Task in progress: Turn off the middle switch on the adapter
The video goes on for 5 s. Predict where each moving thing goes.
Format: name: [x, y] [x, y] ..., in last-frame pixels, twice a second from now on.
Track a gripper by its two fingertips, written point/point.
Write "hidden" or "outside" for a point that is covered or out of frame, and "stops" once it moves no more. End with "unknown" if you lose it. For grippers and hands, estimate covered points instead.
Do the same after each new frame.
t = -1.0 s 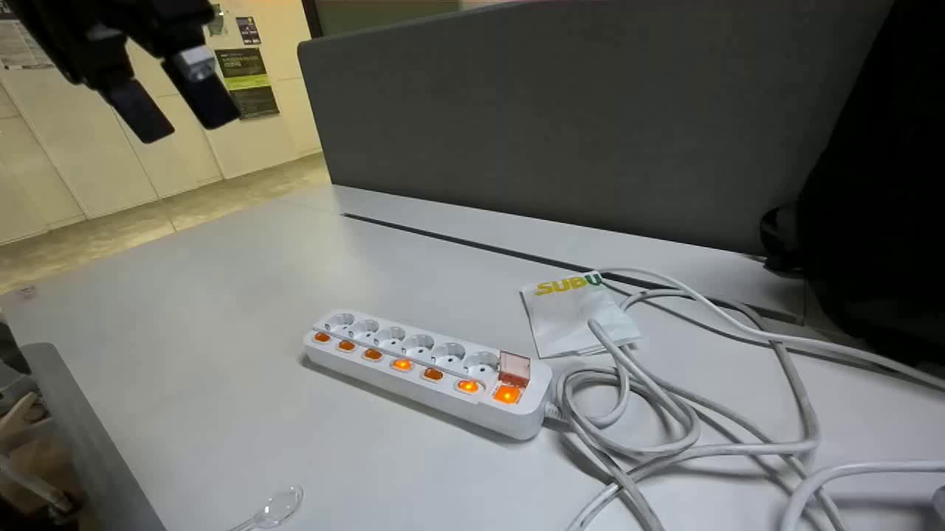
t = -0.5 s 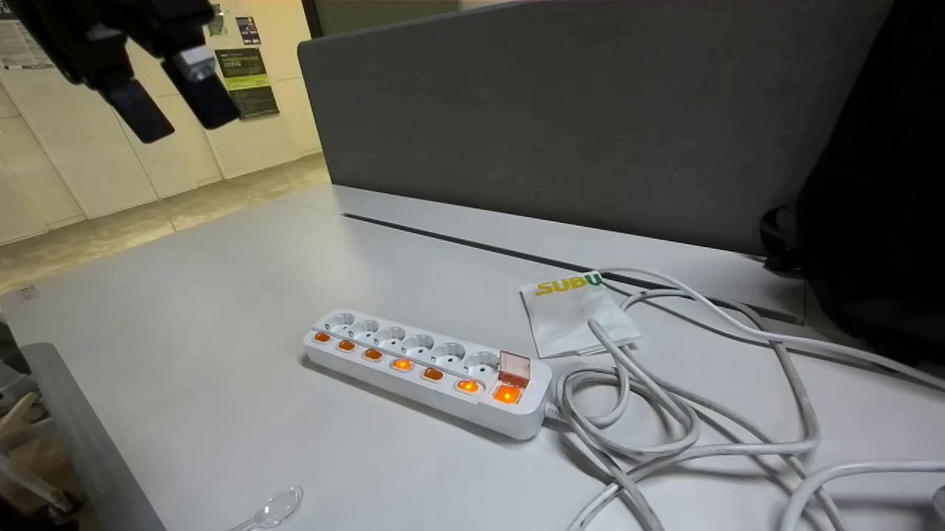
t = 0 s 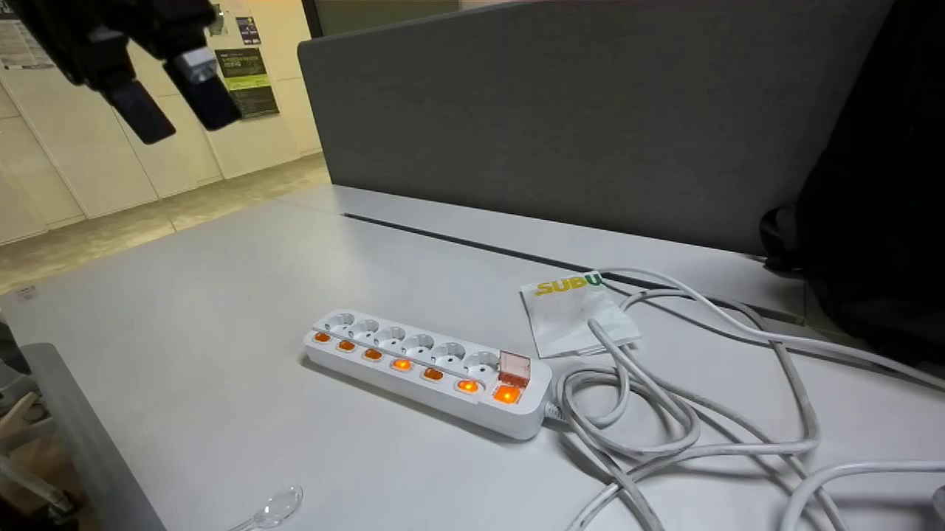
black robot gripper: [160, 137]/[224, 124] [187, 235]/[249, 245] [248, 316]/[279, 329] [318, 329]/[326, 331] [331, 335]/[339, 337] [356, 358]/[363, 361] [383, 369]/[389, 372] [393, 365]/[399, 368] [398, 358]/[403, 361] [400, 365]/[406, 368] [400, 368]/[406, 371]

